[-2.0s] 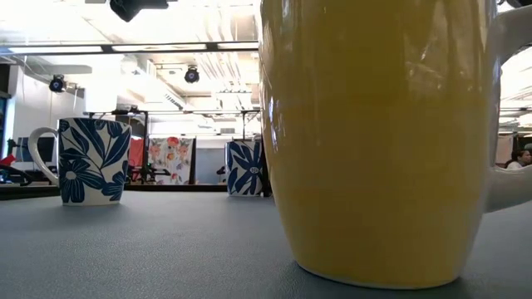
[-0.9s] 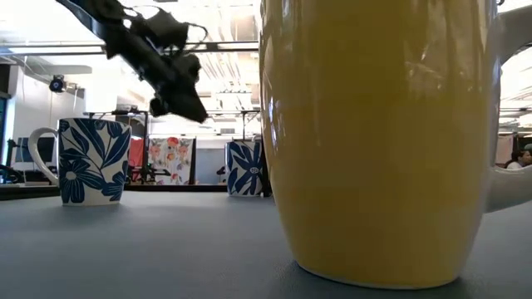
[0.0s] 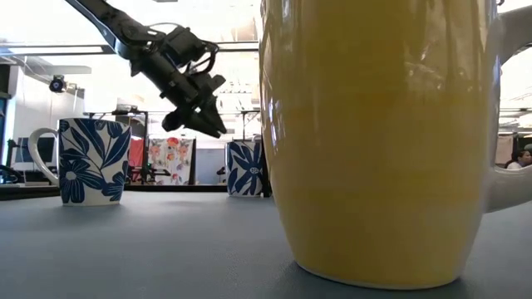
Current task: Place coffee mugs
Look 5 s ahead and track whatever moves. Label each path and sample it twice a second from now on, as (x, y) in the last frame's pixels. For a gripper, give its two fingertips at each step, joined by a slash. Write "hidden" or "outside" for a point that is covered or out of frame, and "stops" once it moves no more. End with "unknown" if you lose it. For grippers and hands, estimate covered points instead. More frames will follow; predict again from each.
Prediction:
white mug with large blue daisy pattern: (248, 168) (248, 168) (242, 166) (232, 152) (221, 137) (234, 128) (252, 130) (280, 153) hidden hidden hidden
robot's left gripper: (220, 135)/(225, 132) (223, 144)/(231, 138) (226, 160)/(233, 155) (216, 155)/(216, 155) (213, 131)/(213, 131) (223, 126)/(224, 125) (239, 128)/(240, 127) (268, 138)/(269, 138) (282, 141)/(286, 140) (274, 112)/(282, 108) (236, 95)/(242, 91)
robot's right gripper: (328, 109)/(333, 111) (329, 109)/(333, 111) (329, 109)/(333, 111) (331, 109)/(334, 111) (329, 104)/(332, 106) (341, 91)/(344, 94) (380, 54)/(382, 57) (401, 74)/(404, 76) (369, 102)/(373, 105) (340, 89)/(345, 95) (311, 108)/(318, 115)

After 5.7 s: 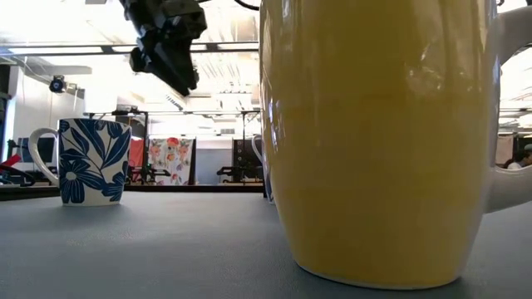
white mug with blue leaves and flowers: (87, 161) (87, 161) (87, 161) (87, 161) (87, 161) (87, 161) (87, 161) (87, 161) (117, 154) (155, 146) (193, 138)
robot's left gripper: (187, 94)/(193, 88) (186, 87)/(191, 81) (184, 82)/(190, 76) (179, 68)/(184, 63) (171, 71)/(176, 67) (167, 84)/(172, 81) (182, 95)/(189, 93) (128, 120)/(131, 117) (87, 123)/(92, 119) (108, 149)/(113, 145) (184, 126)/(184, 125)
robot's right gripper: (283, 147)/(290, 151) (305, 150)/(305, 150) (342, 126)/(342, 126) (353, 129)/(353, 129) (343, 133)/(343, 133) (343, 133)/(344, 133) (334, 118)/(340, 120) (320, 99)/(325, 101) (313, 89)/(320, 94) (313, 88)/(320, 93) (330, 92)/(336, 97)

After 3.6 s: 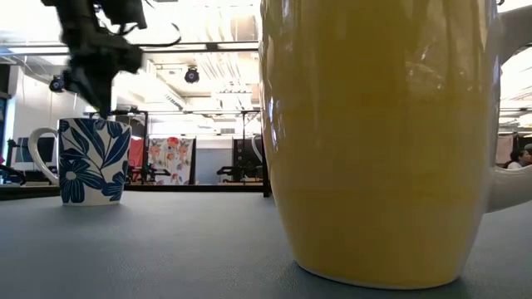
white mug with blue leaves and flowers: (87, 161) (125, 153) (163, 145) (200, 136) (254, 152) (277, 160) (278, 163) (278, 164) (279, 163) (279, 163) hidden
robot's left gripper: (105, 119)/(108, 116) (88, 132)/(93, 128) (123, 145)/(126, 143) (196, 128)/(196, 128) (248, 136)/(249, 136) (261, 143)/(264, 142) (241, 108)/(248, 104) (202, 55)/(207, 47) (180, 47)/(183, 39) (173, 48)/(176, 42) (155, 39)/(158, 34)
robot's right gripper: (317, 96)/(323, 99) (313, 88)/(320, 93) (316, 89)/(323, 94) (330, 92)/(336, 97) (334, 93)/(340, 98) (341, 95)/(348, 100) (320, 96)/(327, 102) (298, 112)/(305, 118) (282, 148)/(290, 153) (294, 155)/(295, 156) (368, 127)/(368, 127)

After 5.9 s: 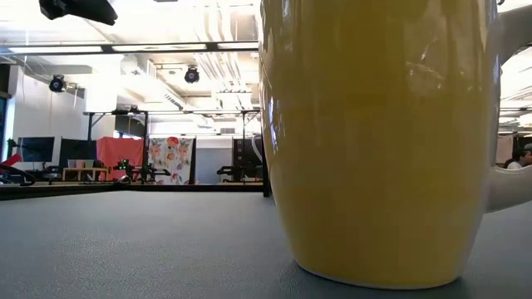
robot's right gripper: (398, 116)/(398, 117) (403, 133)/(403, 133) (394, 143)/(396, 143) (390, 132)/(396, 131) (388, 132)/(393, 132) (389, 144)/(392, 144) (387, 144)/(387, 144) (380, 144)/(380, 144) (375, 144)/(376, 144) (380, 144)/(382, 144) (375, 141)/(377, 141)

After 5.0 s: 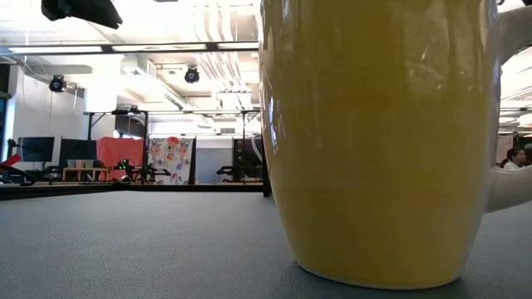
robot's left gripper: (119, 27)/(123, 23) (119, 27)/(123, 23) (119, 28)/(122, 24) (119, 28)/(121, 22) (122, 29)/(124, 23) (134, 22)/(136, 14) (143, 29)/(145, 21) (149, 31)/(151, 23) (148, 29)/(150, 21) (149, 29)/(151, 23) (145, 24)/(146, 19)
robot's right gripper: (375, 141)/(377, 141) (371, 135)/(376, 136) (372, 105)/(378, 107) (380, 72)/(388, 76) outside outside outside outside (525, 85)/(525, 85) (442, 99)/(442, 99) (415, 117)/(415, 117)

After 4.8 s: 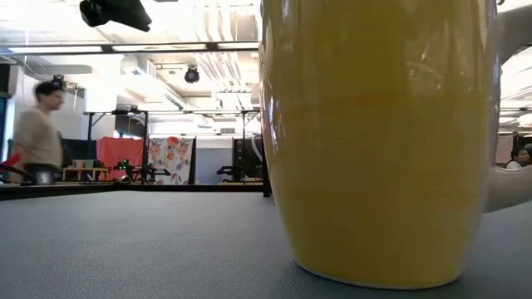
robot's left gripper: (149, 29)/(151, 24) (140, 17)/(142, 12) outside outside outside outside outside outside outside (126, 2)/outside (127, 5)/outside
robot's right gripper: (423, 111)/(423, 111) (404, 122)/(404, 122) (404, 141)/(405, 140) (388, 141)/(388, 141) (388, 142)/(389, 142) (390, 142)/(393, 141) (385, 142)/(389, 142) (387, 142)/(391, 141) (389, 127)/(393, 127) (372, 110)/(376, 111) (359, 92)/(363, 95)

